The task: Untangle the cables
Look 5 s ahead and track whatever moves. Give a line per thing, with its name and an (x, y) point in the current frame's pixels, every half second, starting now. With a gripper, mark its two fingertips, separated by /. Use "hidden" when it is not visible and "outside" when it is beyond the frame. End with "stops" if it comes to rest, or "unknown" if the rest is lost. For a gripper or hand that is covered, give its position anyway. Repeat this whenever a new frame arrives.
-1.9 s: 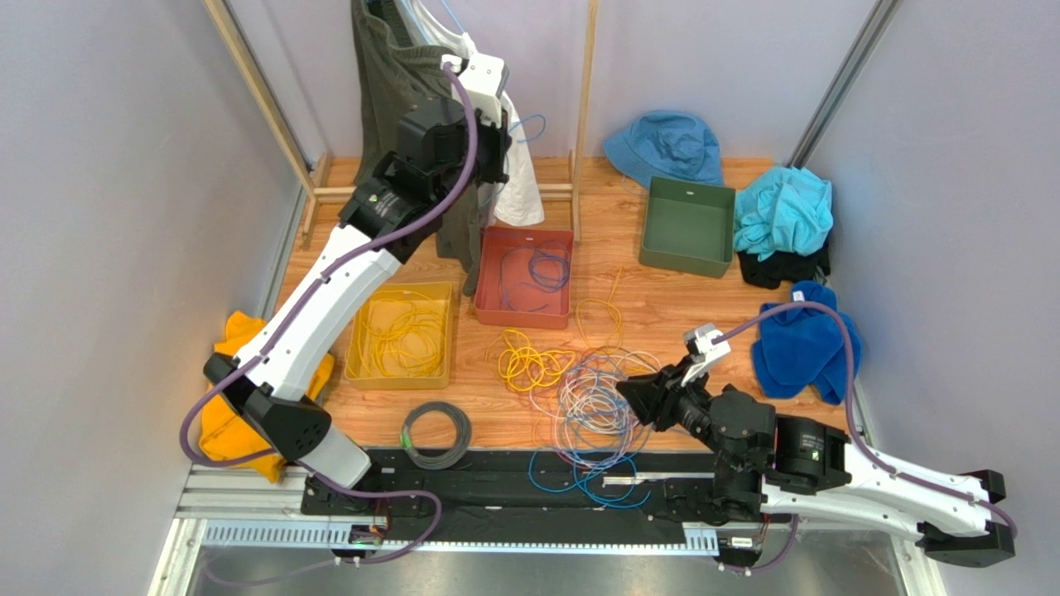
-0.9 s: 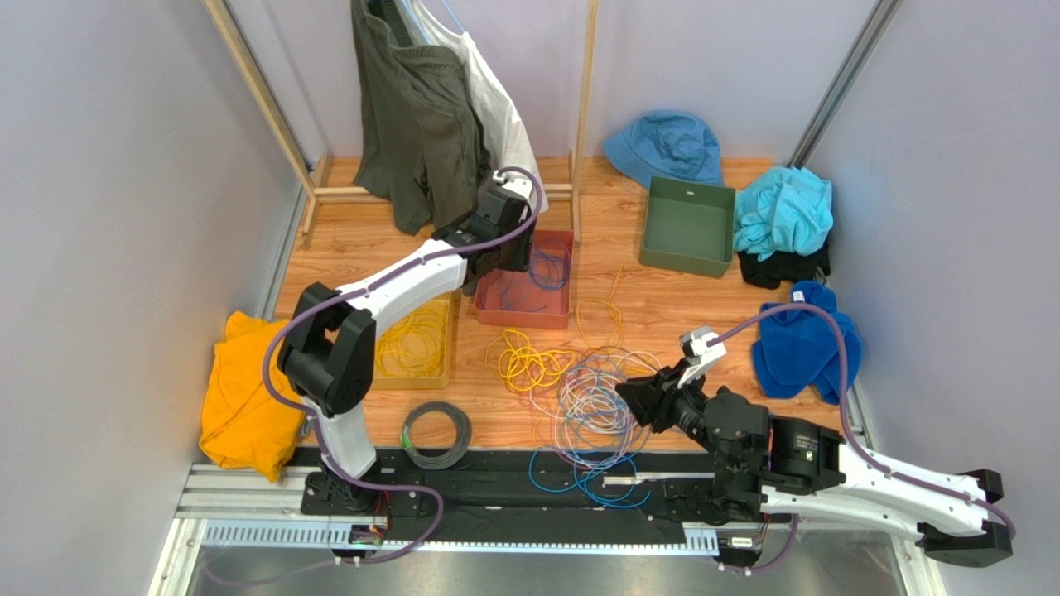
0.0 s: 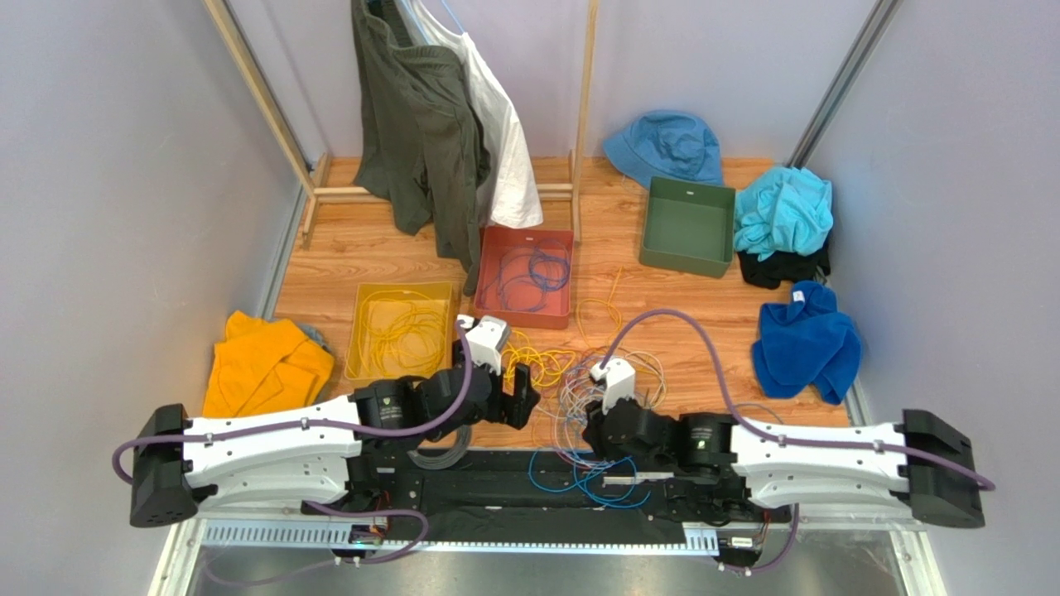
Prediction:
blue cable: (588, 477) (588, 477) (602, 397) (638, 277) (607, 266) (562, 257) (534, 265) (532, 277) stops
robot's left gripper: (497, 377)/(537, 394) (487, 387)/(526, 399) (475, 390)/(513, 400) (473, 397)/(509, 407) (494, 384)/(521, 403) (483, 408)/(508, 421) (474, 411)/(500, 424) (472, 409)/(499, 422) (472, 409)/(499, 422) (476, 410)/(504, 423) (444, 369)/(482, 379)
robot's right gripper: (583, 435)/(592, 430) (558, 461)/(571, 453) (551, 402)/(551, 402) (644, 267)/(644, 267) (590, 294)/(590, 294) (544, 236)/(544, 236) (518, 205)/(518, 205) (506, 227)/(506, 227) (520, 270)/(533, 265) (553, 268)/(572, 263) (607, 322)/(622, 321)

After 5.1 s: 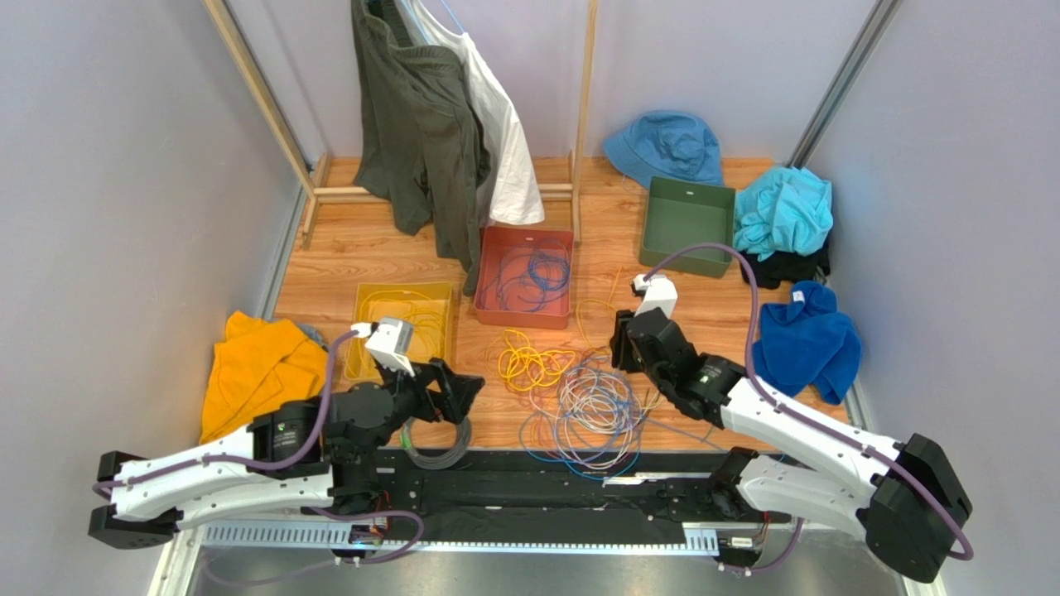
robot's left gripper: (443, 368)/(483, 379) (459, 398)/(498, 409) (466, 401)/(504, 413) (465, 404)/(503, 415) (466, 404)/(504, 415) (472, 404)/(510, 415) (459, 393)/(496, 403) (463, 396)/(500, 407) (473, 401)/(510, 413) (472, 403)/(509, 414) (469, 395)/(505, 405)
robot's right gripper: (613, 340)/(627, 338) (633, 372)/(648, 373) (631, 349)/(646, 351) (635, 343)/(643, 344) (632, 337)/(632, 337) (641, 303)/(641, 303) (557, 356)/(561, 355) (591, 355)/(603, 353) (636, 364)/(648, 366) (638, 367)/(638, 367) (639, 302)/(639, 302)

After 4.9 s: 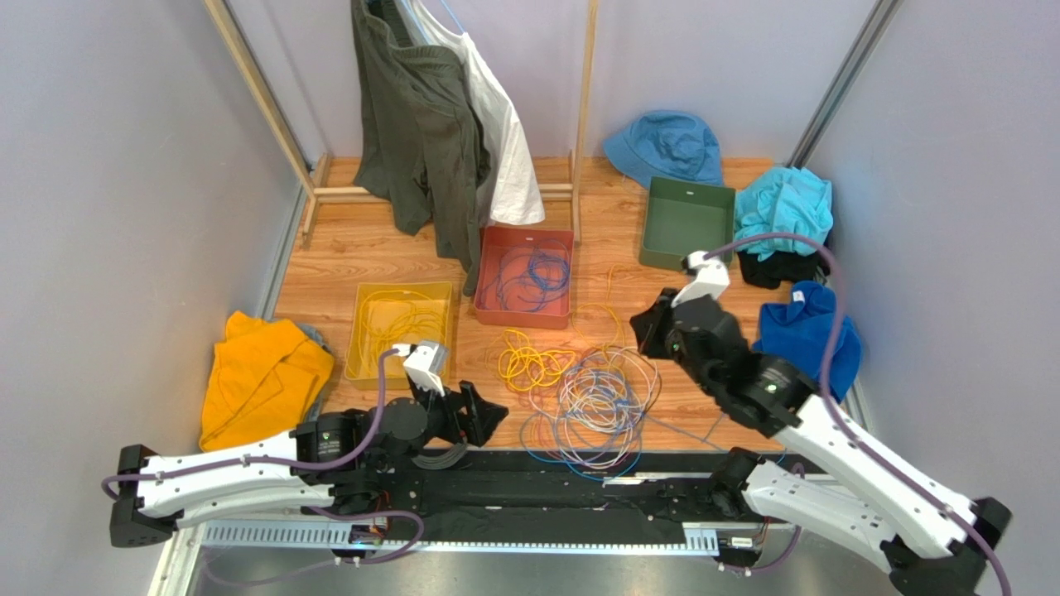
white cable: (605, 407) (605, 407) (605, 407) (605, 407) (605, 407) (603, 405) (599, 399) (591, 396) (577, 397) (568, 399) (567, 399)
yellow cable: (535, 359) (535, 359) (535, 359) (535, 359) (535, 359) (534, 359) (532, 356) (528, 354) (517, 348) stops
tangle of pink, blue and grey cables: (593, 414) (593, 414) (593, 414) (593, 414) (593, 414) (593, 412) (592, 407) (585, 406) (571, 406) stops
robot's left gripper: (470, 397)/(506, 408) (478, 375)/(513, 395) (556, 411)/(588, 437) (589, 413)/(615, 433) (598, 409)/(620, 421) (592, 404)/(621, 419) (592, 399)/(609, 409) (579, 410)/(579, 410) (553, 376)/(553, 376) (544, 300)/(544, 300) (503, 185)/(503, 185)
robot's right gripper: (635, 318)/(635, 318) (637, 295)/(644, 294) (631, 339)/(637, 339) (630, 354)/(636, 353) (630, 356)/(635, 355) (631, 359)/(636, 358) (635, 363)/(640, 362) (635, 363)/(640, 362) (635, 367)/(639, 367) (620, 365)/(627, 363) (616, 365)/(623, 362)

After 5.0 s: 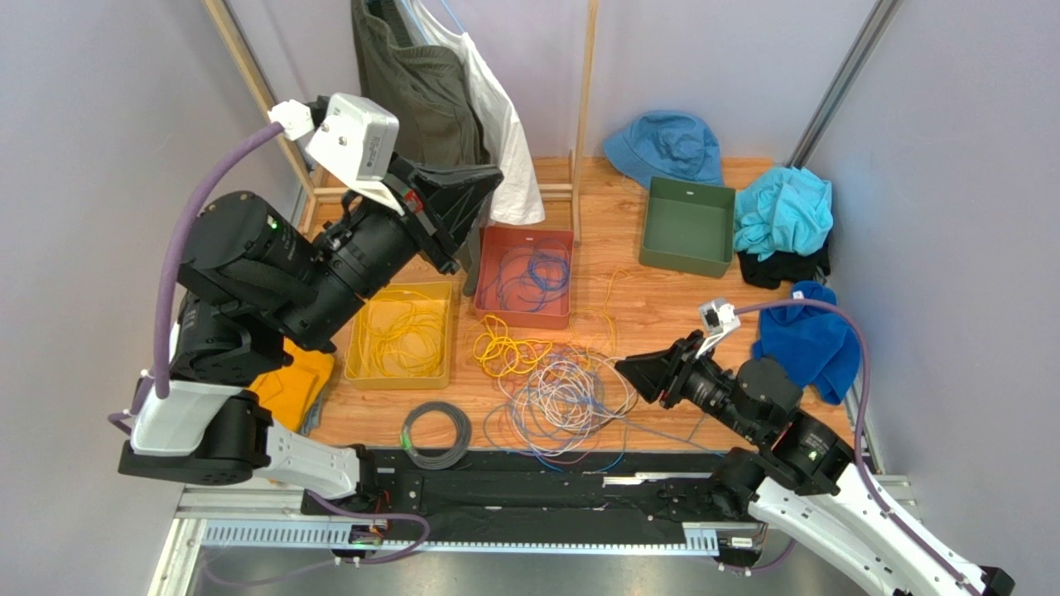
white cable: (566, 399) (563, 402) (566, 402) (571, 402) (574, 402) (577, 400) (591, 394) stops
robot's left gripper: (501, 171)/(501, 171) (534, 322)/(542, 329) (504, 373)/(547, 394) (537, 401)/(565, 405) (549, 406)/(566, 406) (554, 405)/(577, 404) (592, 403)/(592, 403) (574, 366)/(574, 366) (547, 284)/(547, 284) (550, 336)/(578, 349) (568, 398)/(597, 409)
robot's right gripper: (617, 363)/(625, 359) (592, 388)/(609, 383) (576, 402)/(595, 395) (622, 372)/(641, 370) (627, 374)/(645, 373) (628, 374)/(644, 373) (628, 377)/(645, 375) (631, 375)/(646, 374) (617, 373)/(632, 369) (618, 367)/(632, 362) (635, 368)/(650, 364)

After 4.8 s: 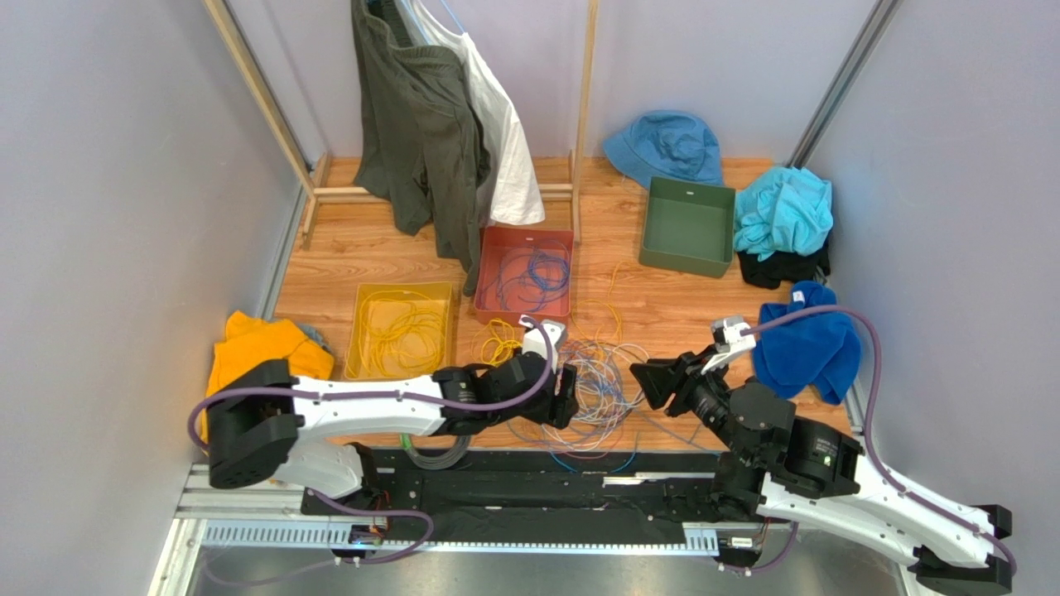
thin black cable: (600, 387) (600, 387) (600, 387) (594, 349) (599, 339) (603, 339) (604, 338) (603, 339) (609, 332) (640, 319) (658, 281)
white cable: (591, 394) (594, 394) (595, 394) (583, 376) (579, 372) (578, 372) (578, 372) (578, 377) (579, 377) (576, 393) (580, 396)
robot's left gripper: (548, 395)/(578, 407) (579, 405)/(607, 416) (608, 416)/(608, 416) (595, 338)/(595, 338) (565, 291)/(565, 291) (566, 296)/(566, 296) (569, 304)/(569, 304) (567, 314)/(567, 314) (554, 311)/(554, 311) (523, 297)/(558, 315) (506, 357)/(537, 367)
robot's right gripper: (633, 365)/(647, 361) (635, 369)/(650, 365) (635, 370)/(649, 366) (640, 365)/(655, 362) (624, 366)/(638, 359) (611, 344)/(628, 332) (603, 330)/(625, 321) (606, 319)/(629, 312) (637, 304)/(637, 304) (675, 274)/(675, 274) (687, 178)/(687, 178)

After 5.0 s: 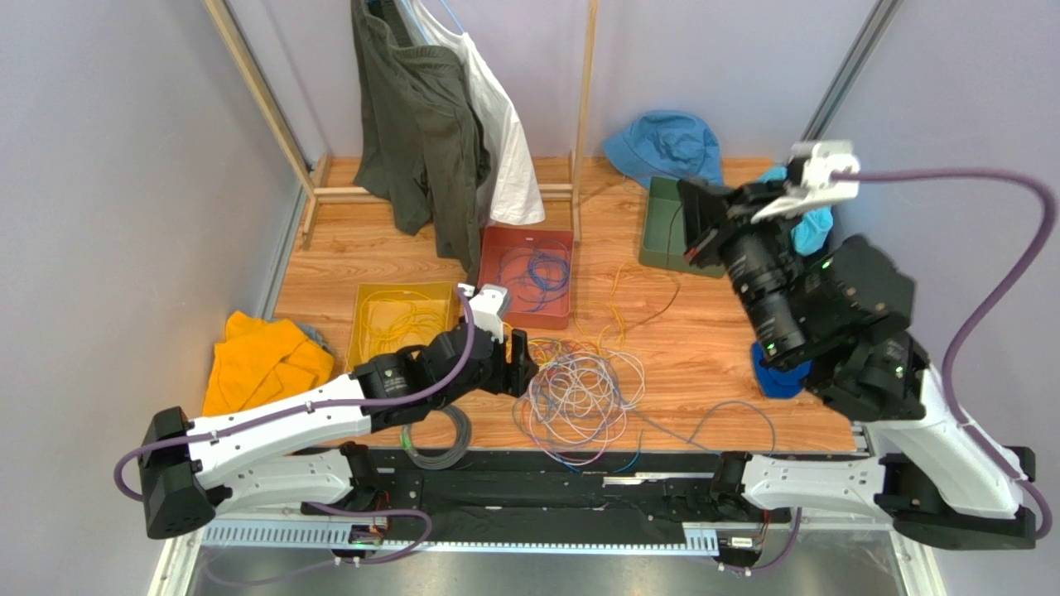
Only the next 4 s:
thin black cable: (659, 285) (649, 201) (671, 148) (693, 126) (699, 144) (685, 203) (681, 226) stops
robot's left gripper: (506, 357)/(537, 367) (532, 378)/(555, 387) (504, 400)/(522, 407) (497, 417)/(515, 422) (502, 427)/(519, 431) (501, 429)/(520, 433) (508, 430)/(526, 434) (504, 419)/(523, 425) (468, 396)/(498, 398)
robot's right gripper: (687, 177)/(687, 177) (715, 112)/(715, 112) (691, 97)/(691, 97) (727, 51)/(727, 51) (766, 35)/(766, 35) (726, 147)/(726, 147) (706, 200)/(720, 205) (703, 173)/(745, 195) (598, 307)/(643, 311)

